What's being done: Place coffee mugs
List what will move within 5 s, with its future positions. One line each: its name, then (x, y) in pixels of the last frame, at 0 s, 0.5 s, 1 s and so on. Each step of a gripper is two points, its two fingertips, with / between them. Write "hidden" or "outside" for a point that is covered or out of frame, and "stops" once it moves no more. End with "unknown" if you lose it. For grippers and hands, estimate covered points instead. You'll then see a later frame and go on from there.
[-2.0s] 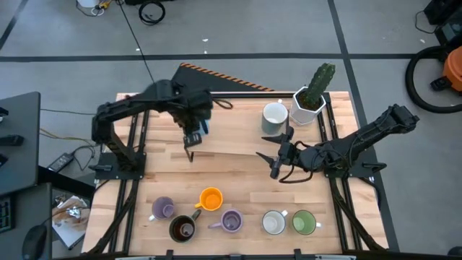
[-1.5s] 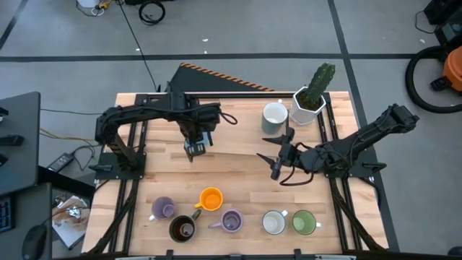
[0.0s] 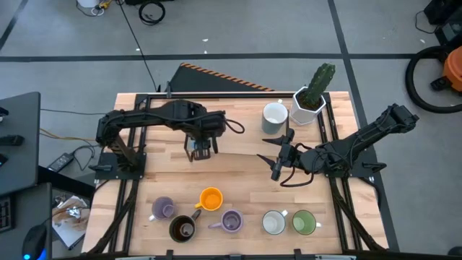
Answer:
robot's left gripper: (207, 134)/(208, 143) (196, 129)/(195, 139) (195, 135)/(191, 143) (188, 139)/(187, 146) (184, 142)/(184, 149) (180, 140)/(180, 148) (181, 139)/(181, 146) (182, 137)/(182, 145) (182, 137)/(182, 145) (185, 137)/(185, 145) (186, 135)/(185, 145)
robot's right gripper: (257, 154)/(262, 140) (257, 155)/(262, 141) (257, 155)/(262, 141) (256, 153)/(261, 139) (262, 136)/(267, 122) (267, 131)/(271, 118) (273, 130)/(276, 118) (274, 125)/(275, 115) (275, 124)/(276, 114) (273, 124)/(275, 112) (268, 127)/(270, 111)

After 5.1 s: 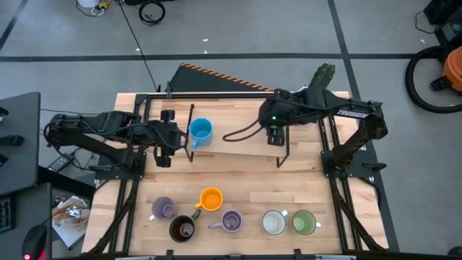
blue mug: (201, 133) (200, 133) (199, 133) (206, 133) (214, 134) (232, 137) (246, 139) (257, 138) (268, 137) stops
robot's left gripper: (187, 134)/(186, 144) (192, 129)/(190, 139) (197, 134)/(194, 141) (200, 140)/(199, 141) (208, 141)/(207, 142) (229, 144)/(229, 145) (241, 146)/(240, 147) (257, 145)/(256, 146) (263, 144)/(262, 145) stops
robot's right gripper: (264, 128)/(267, 112) (260, 136)/(261, 120) (259, 137)/(261, 122) (255, 142)/(257, 127) (261, 144)/(263, 129) (270, 151)/(274, 135) (281, 150)/(286, 135) stops

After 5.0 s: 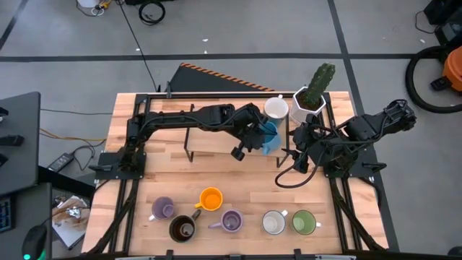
robot's left gripper: (264, 143)/(263, 146) (266, 142)/(263, 147) (268, 142)/(265, 147) (270, 141)/(267, 146) (271, 141)/(268, 146) (270, 136)/(266, 144) (257, 133)/(253, 141) (260, 137)/(257, 144) (265, 141)/(262, 147) (247, 145)/(244, 152) (232, 157)/(230, 163)
robot's right gripper: (282, 149)/(286, 135) (282, 149)/(286, 135) (281, 157)/(284, 142) (280, 153)/(279, 141) (284, 148)/(284, 136) (287, 148)/(288, 135) (290, 148)/(293, 136) (290, 149)/(293, 137) (290, 149)/(293, 138) (292, 153)/(295, 141) (289, 159)/(292, 147)

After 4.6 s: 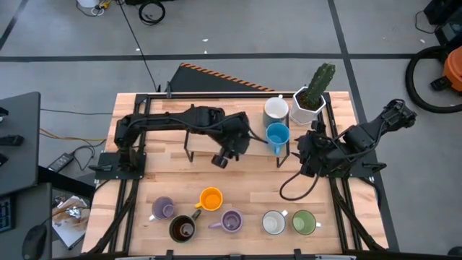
yellow mug: (210, 199) (210, 199) (210, 199) (210, 199) (209, 200) (207, 201) (206, 195) (210, 171) (218, 139) (226, 129) (227, 126)
robot's left gripper: (240, 148)/(237, 154) (232, 159)/(229, 166) (222, 173)/(221, 180) (206, 183)/(209, 190) (206, 188)/(209, 194) (205, 190)/(206, 192) (209, 183)/(209, 184) (213, 164)/(213, 165) (224, 127)/(224, 127) (230, 116)/(230, 117) (229, 117)/(229, 118)
robot's right gripper: (292, 153)/(295, 141) (288, 161)/(291, 149) (292, 169)/(293, 157) (292, 174)/(292, 161) (292, 174)/(292, 161) (291, 174)/(292, 161) (290, 171)/(291, 159) (286, 167)/(287, 155) (283, 168)/(283, 156) stops

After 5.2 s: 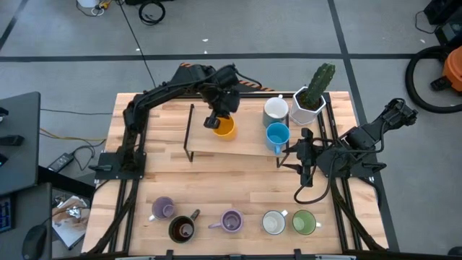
robot's left gripper: (228, 119)/(228, 119) (229, 119)/(228, 121) (234, 115)/(231, 122) (229, 115)/(227, 123) (209, 134)/(209, 140) (202, 138)/(201, 144) (195, 147)/(195, 153) (189, 153)/(189, 159) stops
robot's right gripper: (282, 165)/(283, 153) (282, 165)/(283, 153) (282, 165)/(283, 153) (280, 161)/(281, 149) (263, 156)/(264, 144) (247, 147)/(247, 135) (231, 146)/(231, 134) (227, 140)/(226, 129) (235, 141)/(232, 131) (235, 136)/(233, 131) (236, 134)/(235, 132)

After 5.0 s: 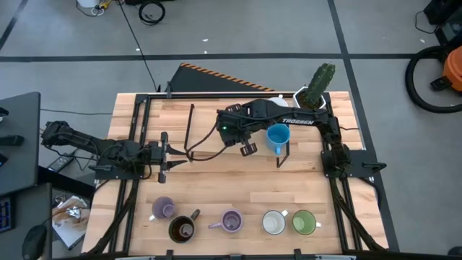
robot's right gripper: (236, 134)/(235, 132) (239, 130)/(239, 128) (242, 125)/(242, 123) (246, 122)/(246, 120) (246, 119)/(247, 117) (247, 118)/(247, 116) (247, 118)/(247, 116) (246, 120)/(247, 116) (247, 121)/(249, 114) (251, 118)/(253, 110) (237, 113)/(239, 105)

